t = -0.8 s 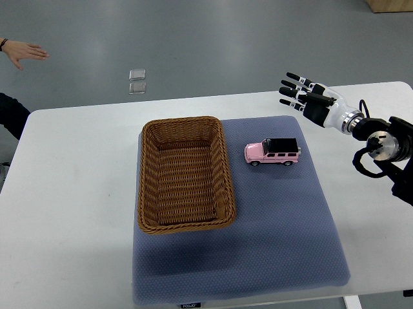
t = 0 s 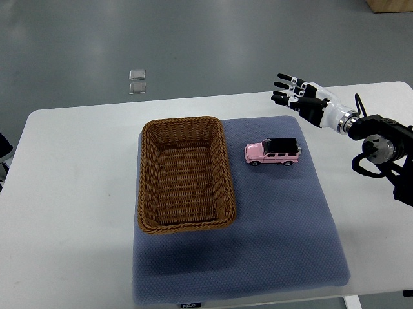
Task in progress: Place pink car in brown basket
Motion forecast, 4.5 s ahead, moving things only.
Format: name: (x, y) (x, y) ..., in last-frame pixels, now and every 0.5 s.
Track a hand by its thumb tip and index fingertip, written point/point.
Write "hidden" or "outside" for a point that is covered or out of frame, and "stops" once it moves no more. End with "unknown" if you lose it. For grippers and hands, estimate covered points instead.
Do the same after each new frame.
pink toy car: (272, 152) (272, 152) (272, 152) (272, 152) (273, 142) (236, 115) (192, 136) (183, 148) (181, 155) (180, 162)
right robot hand: (290, 101)/(278, 75) (285, 121)/(272, 97) (280, 142)/(265, 119) (276, 162)/(259, 141) (274, 148)/(261, 131) (238, 120)/(223, 102) (195, 141)/(179, 124) (211, 136)/(194, 118) (240, 122)/(224, 103) (270, 108)/(254, 88)

